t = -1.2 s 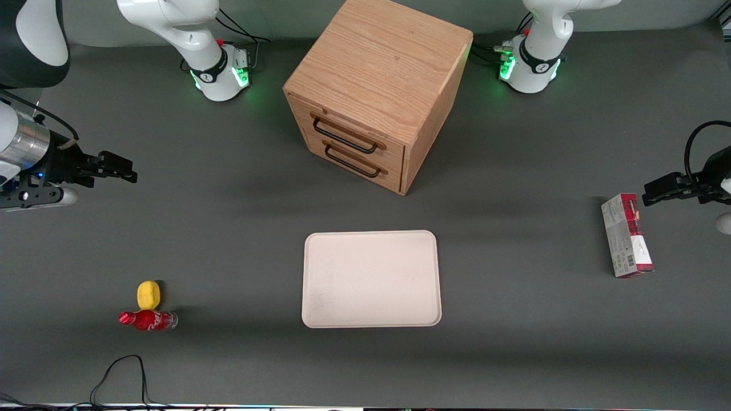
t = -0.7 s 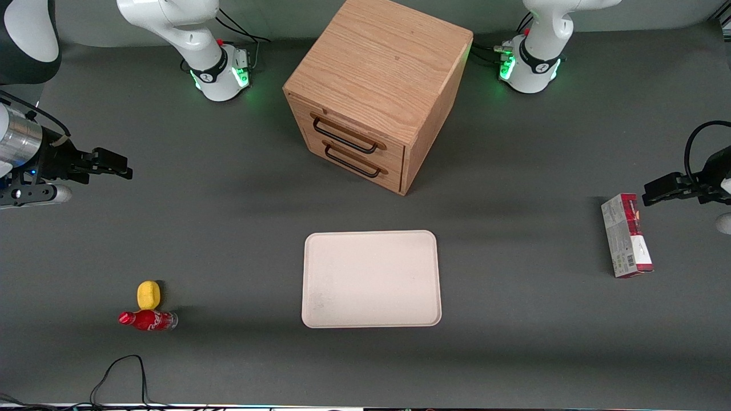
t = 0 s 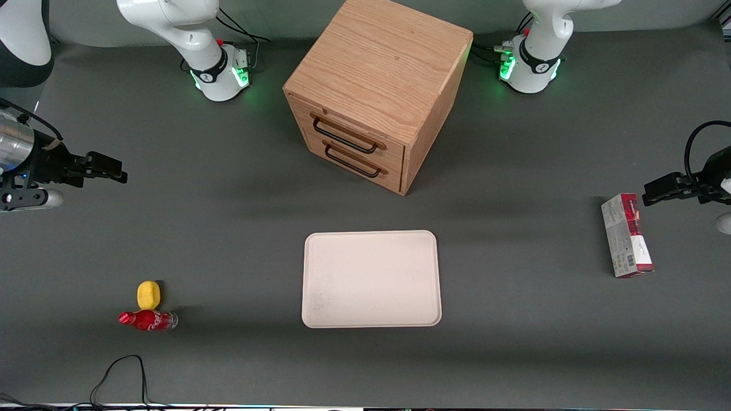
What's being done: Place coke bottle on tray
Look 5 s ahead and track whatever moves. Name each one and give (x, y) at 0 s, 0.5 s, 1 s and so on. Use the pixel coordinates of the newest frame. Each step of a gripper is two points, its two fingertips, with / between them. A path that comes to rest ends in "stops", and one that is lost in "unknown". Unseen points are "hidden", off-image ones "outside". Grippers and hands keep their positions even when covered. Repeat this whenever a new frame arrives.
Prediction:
red coke bottle: (150, 321) (150, 321) (150, 321) (150, 321) (150, 321) (150, 321) (150, 320) (132, 292) (107, 242) (149, 236) (236, 270)
gripper: (84, 183)/(124, 180) (58, 257)/(98, 258) (76, 297)/(114, 298) (95, 307)/(132, 308) (108, 317)/(143, 317) (116, 319)/(148, 320) (128, 318)/(140, 318) (115, 296)/(127, 297) (61, 228)/(75, 228) (113, 211)/(126, 211) (230, 262)/(243, 266)

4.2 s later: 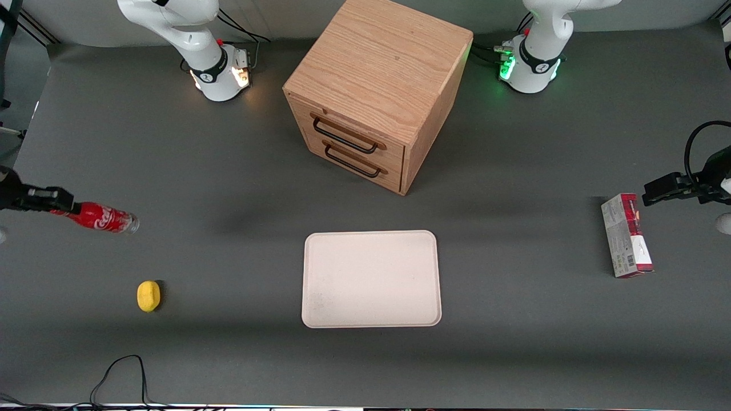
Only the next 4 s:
red coke bottle: (99, 217) (186, 250) (273, 284) (314, 298) stops
gripper: (68, 209)/(82, 208) (161, 228)/(174, 230) (270, 280)/(281, 284) (300, 287)/(311, 290) (301, 287)/(312, 291) (293, 288)/(321, 297) (277, 275)/(312, 285) (183, 227)/(222, 229) (119, 180)/(157, 177)

